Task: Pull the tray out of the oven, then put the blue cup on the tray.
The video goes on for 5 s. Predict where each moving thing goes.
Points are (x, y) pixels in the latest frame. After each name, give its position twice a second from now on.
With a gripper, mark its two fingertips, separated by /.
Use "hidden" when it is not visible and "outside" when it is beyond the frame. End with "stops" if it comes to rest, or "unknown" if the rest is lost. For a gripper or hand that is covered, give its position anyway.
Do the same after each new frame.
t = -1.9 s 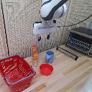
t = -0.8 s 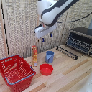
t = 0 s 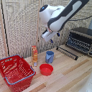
dark oven tray: (82, 40) (82, 40) (82, 40) (82, 40) (82, 40) (82, 40) (82, 40) (82, 40) (82, 40) (81, 41) (79, 42)
gripper: (59, 36)/(53, 41) (65, 38)/(60, 43) (65, 38)/(61, 44) (70, 38)/(65, 43) (76, 36)/(71, 42) (80, 37)/(76, 43) (80, 40)/(76, 46) (83, 41)/(79, 46) (83, 43)/(82, 44) (81, 44)/(80, 44) (75, 44)/(75, 45)

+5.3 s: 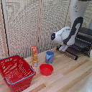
gripper: (74, 45)/(74, 45) (74, 45)/(72, 48) (74, 40)/(70, 45) (74, 37)/(68, 42) (71, 36)/(64, 41) (66, 39)/(59, 42) (62, 42)/(54, 44) (61, 45)/(53, 47) (61, 49)/(53, 50) (62, 54)/(55, 56) (61, 55)/(54, 57)

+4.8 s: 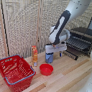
blue cup: (49, 57) (50, 57) (51, 56) (51, 53) (52, 45) (54, 36) (61, 31) (68, 31) (72, 32) (75, 35) (76, 37)
gripper: (62, 56)/(54, 57) (59, 56)/(55, 57) (57, 55)/(56, 55) (56, 53)/(56, 53) (57, 45)/(57, 45) (59, 36)/(59, 36) (67, 30)/(66, 30) (75, 30)/(75, 30) (80, 32)/(79, 32) (82, 34)/(82, 34) (82, 37)/(82, 37)

